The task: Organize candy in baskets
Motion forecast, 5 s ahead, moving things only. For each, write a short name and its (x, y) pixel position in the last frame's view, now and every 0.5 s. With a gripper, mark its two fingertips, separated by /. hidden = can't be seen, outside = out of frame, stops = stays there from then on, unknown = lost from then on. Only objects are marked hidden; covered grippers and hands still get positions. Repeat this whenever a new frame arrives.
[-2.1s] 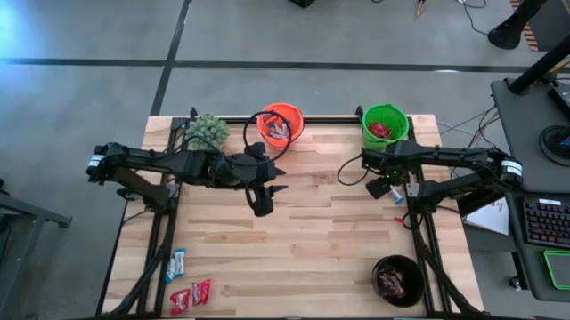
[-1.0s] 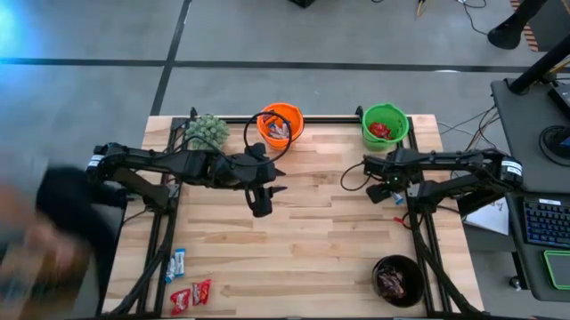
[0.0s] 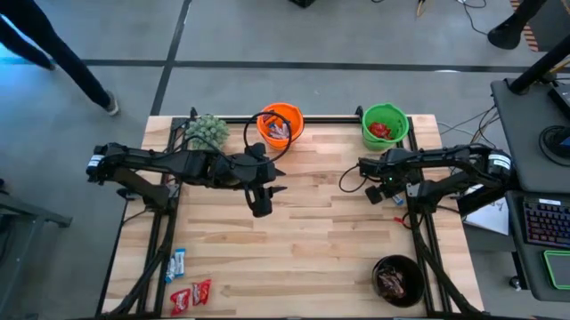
blue and white candy bar: (395, 195) hidden hidden hidden (387, 111) (379, 112) (357, 110) (332, 103) (311, 98) (299, 97) (295, 95)
robot's left gripper: (286, 175)/(287, 186) (283, 176)/(284, 187) (275, 171)/(277, 182) (262, 165)/(265, 176) (254, 156)/(258, 166) (248, 139)/(254, 147) (247, 136)/(253, 144) (241, 114)/(248, 121) (267, 90)/(271, 94) (269, 86)/(273, 89) (276, 76)/(279, 79)
robot's right gripper: (392, 194)/(392, 194) (388, 185)/(388, 185) (378, 156)/(378, 156) (385, 124)/(385, 124) (386, 116)/(387, 116) (386, 118)/(386, 118) (357, 112)/(357, 112) (328, 104)/(328, 104) (308, 101)/(308, 101) (295, 99)/(295, 99) (295, 97)/(295, 97)

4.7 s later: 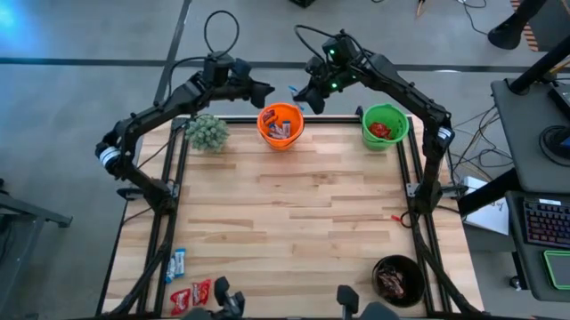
blue and white candy bar: (297, 98) (293, 93) (291, 91) (289, 91) (289, 92) (287, 92) (276, 103) (275, 117) (283, 124) (287, 129) (289, 133)
robot's left gripper: (270, 86)/(274, 89) (279, 76)/(282, 78) (286, 83)/(287, 86) (289, 81)/(290, 85) (289, 82)/(289, 83) (288, 80)/(288, 80) (278, 95)/(278, 95) (282, 107)/(282, 107) (285, 111)/(285, 113) (281, 114)/(283, 119) (252, 132)/(254, 137)
robot's right gripper: (295, 98)/(295, 98) (291, 92)/(291, 92) (289, 91)/(289, 90) (286, 92)/(286, 92) (286, 92)/(286, 91) (287, 93)/(290, 88) (306, 104)/(310, 99) stops

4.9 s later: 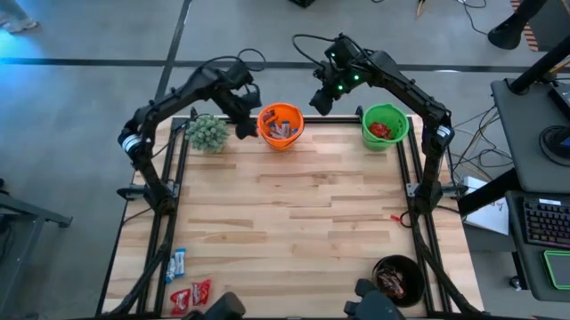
robot's left gripper: (257, 131)/(259, 136) (236, 147)/(239, 153) (232, 164)/(235, 171) (210, 189)/(212, 197) (185, 214)/(187, 223) (188, 234)/(193, 246) (178, 250)/(187, 261) (191, 277)/(202, 285) (197, 283)/(209, 291) (195, 290)/(208, 297) (194, 288)/(207, 293)
robot's right gripper: (310, 104)/(314, 99) (311, 104)/(314, 99) (313, 107)/(316, 102) (316, 116)/(319, 112) (308, 130)/(311, 125) (305, 137)/(308, 132) (302, 146)/(306, 141) (300, 157)/(303, 152) (305, 162)/(307, 156) (307, 166)/(309, 160) (308, 167)/(310, 161)

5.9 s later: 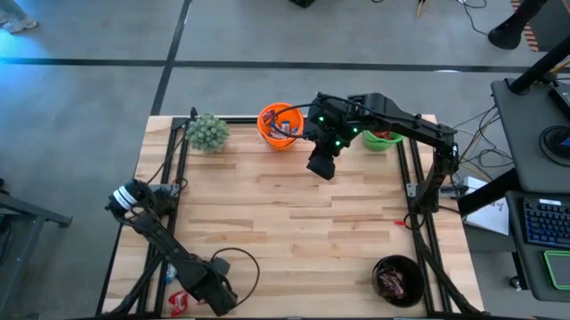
red candy packet: (200, 293) hidden (229, 233) (230, 201) (242, 184) (254, 174) (259, 172) (263, 171) (263, 171) (276, 173) (306, 167)
robot's left gripper: (208, 294)/(208, 295) (209, 288)/(209, 288) (229, 246)/(229, 246) (232, 198)/(232, 198) (242, 181)/(242, 181) (257, 172)/(257, 172) (264, 176)/(264, 176) (265, 168)/(265, 168) (265, 165)/(265, 165) (263, 160)/(266, 169) (261, 157)/(264, 168)
robot's right gripper: (309, 168)/(310, 162) (310, 174)/(311, 168) (309, 188)/(309, 179) (291, 190)/(291, 180) (269, 187)/(268, 176) (268, 186)/(266, 174) (265, 182)/(262, 170) (264, 179)/(263, 173) (264, 179)/(264, 178) (275, 179)/(275, 179) (315, 177)/(315, 176)

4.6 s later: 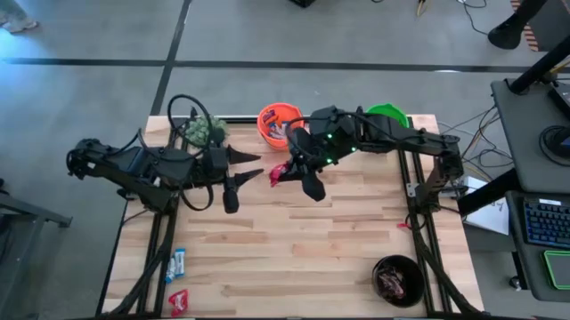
red candy packet: (279, 174) (313, 165) (339, 147) (349, 116) (365, 95) hidden (381, 117) (381, 120) (381, 123) stops
robot's left gripper: (262, 158)/(265, 168) (261, 158)/(264, 169) (260, 150)/(265, 160) (251, 118)/(257, 126) (243, 99)/(249, 107) (239, 92)/(246, 99) (236, 92)/(242, 100) (236, 92)/(242, 100) (226, 106)/(231, 113) (212, 139)/(218, 145) (208, 167)/(214, 172)
robot's right gripper: (279, 179)/(279, 178) (322, 175)/(322, 174) (342, 153)/(342, 153) (353, 120)/(353, 120) (367, 101)/(367, 101) (374, 101)/(374, 100) (379, 116)/(380, 116) (384, 117)/(388, 114) (376, 114)/(382, 111) (358, 111)/(363, 107) (353, 112)/(357, 108)

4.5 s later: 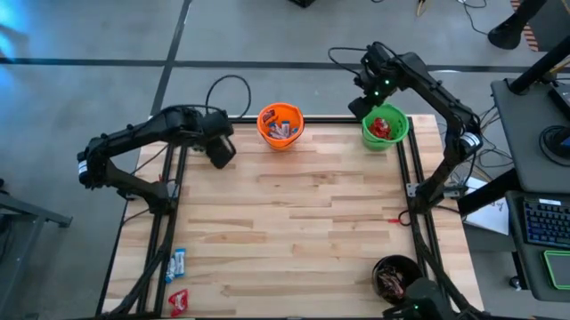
robot's left gripper: (212, 139)/(218, 145) (208, 167)/(214, 172) (198, 197)/(205, 202) (180, 220)/(187, 225) (189, 241)/(197, 245) (184, 265)/(192, 268) (177, 271)/(186, 273) (175, 271)/(183, 273) (171, 269)/(179, 271) stops
robot's right gripper: (358, 111)/(363, 107) (353, 112)/(357, 108) (353, 112)/(357, 108) (349, 114)/(353, 110) (343, 121)/(347, 117) (341, 130)/(345, 125) (341, 138)/(344, 133) (343, 149)/(344, 143) stops

